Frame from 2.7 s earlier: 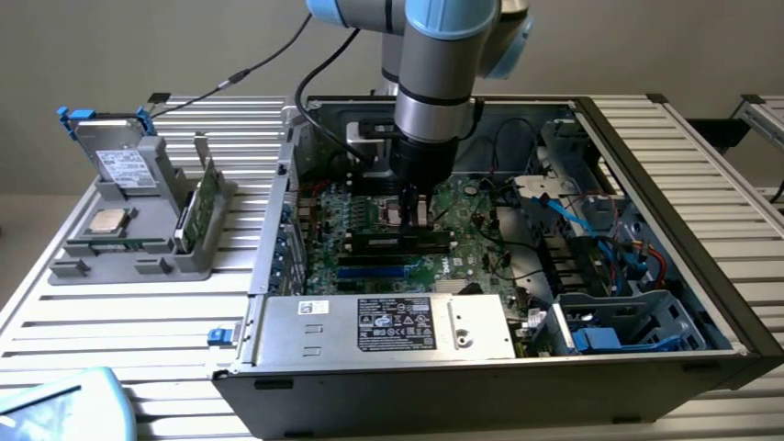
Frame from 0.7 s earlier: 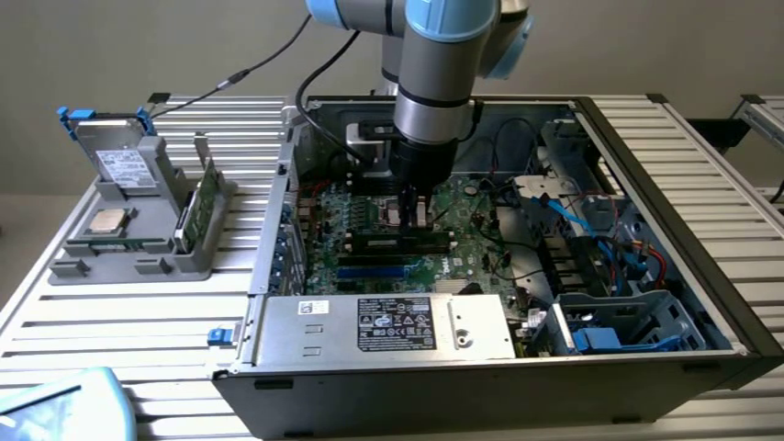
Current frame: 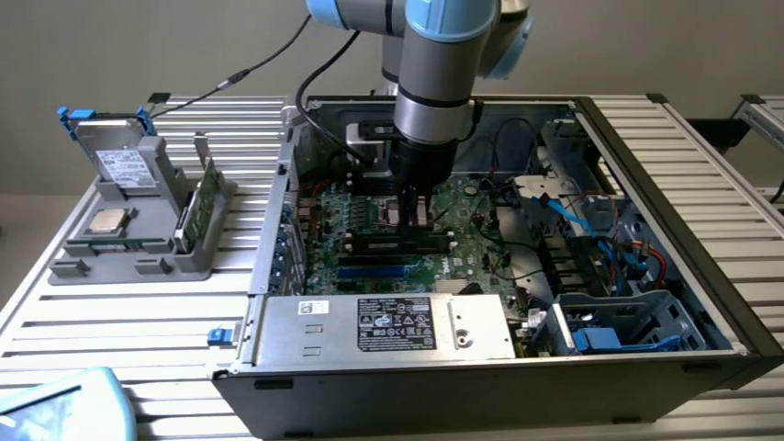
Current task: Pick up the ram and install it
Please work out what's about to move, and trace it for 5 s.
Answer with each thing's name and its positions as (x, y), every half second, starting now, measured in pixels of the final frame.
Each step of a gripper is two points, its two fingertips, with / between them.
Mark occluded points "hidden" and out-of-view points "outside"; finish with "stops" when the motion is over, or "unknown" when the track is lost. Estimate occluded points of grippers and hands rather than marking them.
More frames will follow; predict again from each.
gripper: (404, 239)/(405, 246) (403, 233)/(406, 251) (404, 226)/(407, 248) (404, 220)/(408, 242) (404, 221)/(407, 238) (405, 226)/(407, 234) (406, 230)/(406, 230) (406, 230)/(406, 230) (406, 230)/(406, 230) (406, 230)/(406, 230) (415, 230)/(415, 230)

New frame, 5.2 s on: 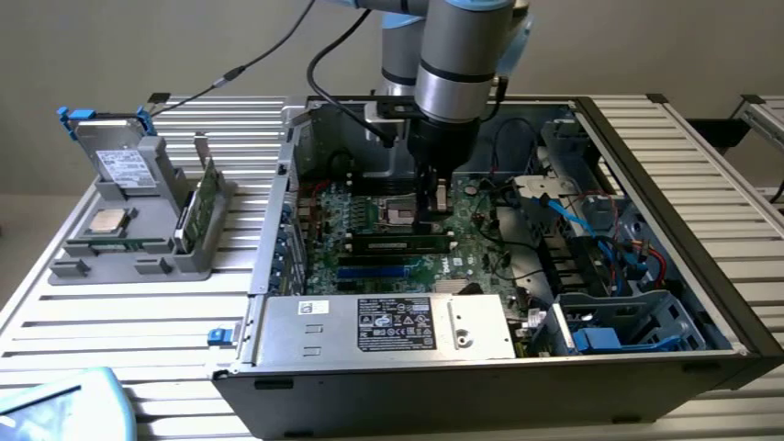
gripper: (420, 230)/(420, 230) (430, 229)/(430, 229) (430, 230)/(430, 230) (428, 233)/(428, 233) (427, 234)/(427, 234) (427, 236)/(427, 236) (427, 237)/(427, 237) (427, 236)/(427, 236) (423, 235)/(423, 236) (414, 236)/(414, 236) (403, 236)/(403, 236)

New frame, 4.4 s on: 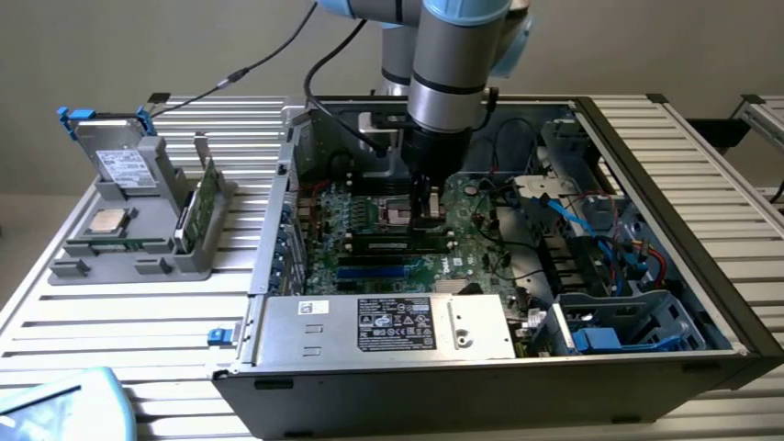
gripper: (416, 236)/(416, 236) (405, 236)/(405, 236) (396, 236)/(396, 236) (389, 236)/(389, 236) (385, 237)/(385, 238) (385, 237)/(385, 237) (385, 231)/(385, 231) (390, 227)/(390, 227) (399, 225)/(399, 225) (407, 225)/(407, 225) (407, 225)/(407, 225)

